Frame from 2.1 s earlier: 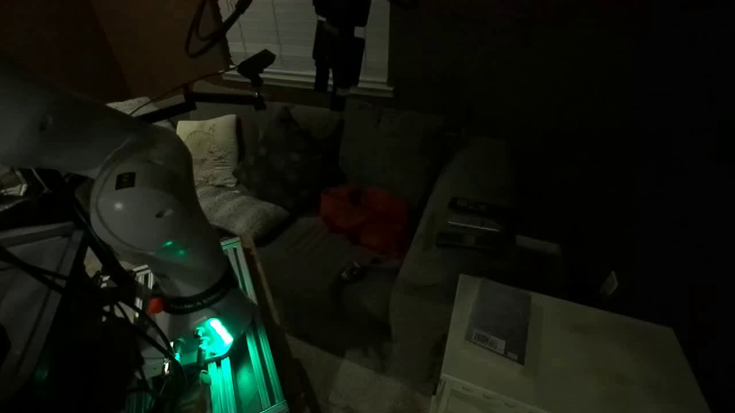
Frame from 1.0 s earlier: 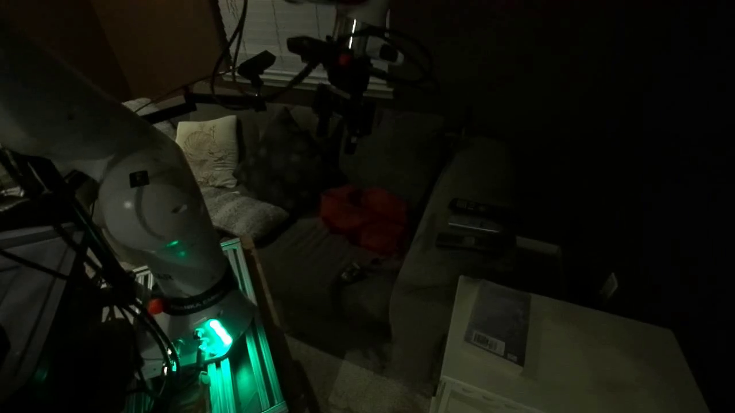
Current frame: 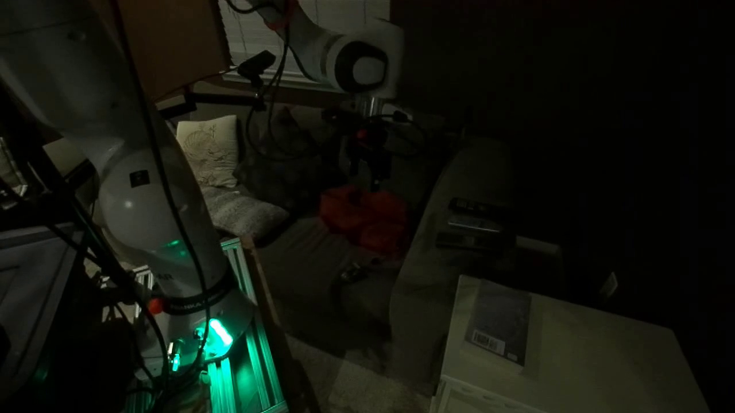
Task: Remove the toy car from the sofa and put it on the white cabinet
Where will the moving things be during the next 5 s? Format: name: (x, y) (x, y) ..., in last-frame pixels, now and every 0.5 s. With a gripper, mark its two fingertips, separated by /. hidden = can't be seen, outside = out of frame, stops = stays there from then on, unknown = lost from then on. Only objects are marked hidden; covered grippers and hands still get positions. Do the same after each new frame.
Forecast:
dark toy car: (353, 273) (353, 273) (353, 273) (353, 273) (353, 273) (353, 273) (353, 273) (353, 273) (352, 267) (350, 250) (358, 218)
gripper: (375, 190)/(356, 175) (369, 234)/(355, 214) (349, 257)/(334, 237) (348, 269)/(333, 250) (345, 287)/(330, 270) (340, 285)/(325, 268) (353, 278)/(340, 262) (356, 280)/(345, 269) (358, 274)/(349, 264) (360, 246)/(352, 235) (357, 226)/(350, 214)

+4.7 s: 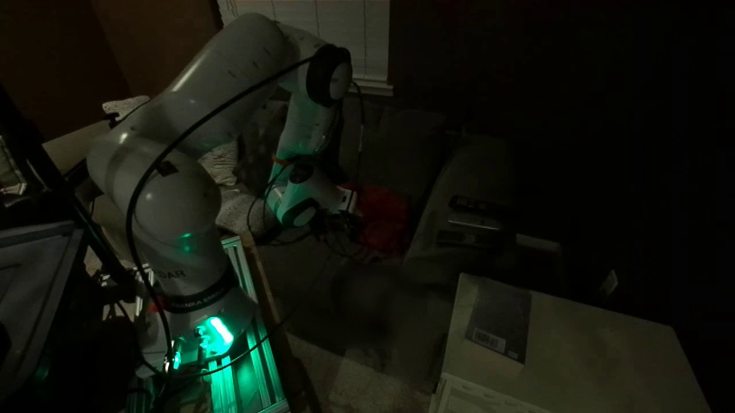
dark toy car: (354, 231) (361, 207) (393, 178) (406, 168) (439, 167) (477, 167) (498, 184) (490, 227) (482, 269) (476, 264) (470, 243)
gripper: (359, 231)/(351, 219) (363, 215)/(356, 203) (395, 187)/(391, 172) (407, 178)/(406, 162) (437, 165)/(438, 147) (485, 155)/(488, 133) (499, 195)/(498, 174) (502, 195)/(500, 175) (484, 268)/(488, 246) (438, 288)/(445, 268) (459, 249)/(467, 230)

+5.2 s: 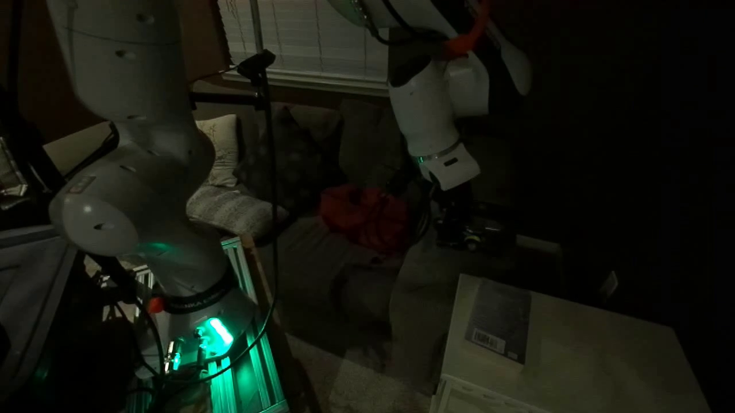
dark toy car: (469, 237) (508, 234) (599, 233) (594, 279) (585, 302) (573, 312) (560, 322) (566, 328) stops
gripper: (460, 250)/(468, 230) (498, 242)/(514, 222) (576, 243)/(607, 223) (574, 288)/(611, 280) (580, 296)/(618, 289) (576, 321)/(615, 318) (537, 323)/(573, 326) (543, 327)/(579, 332) (545, 328)/(581, 333) (541, 330)/(584, 337) (551, 311)/(607, 317)

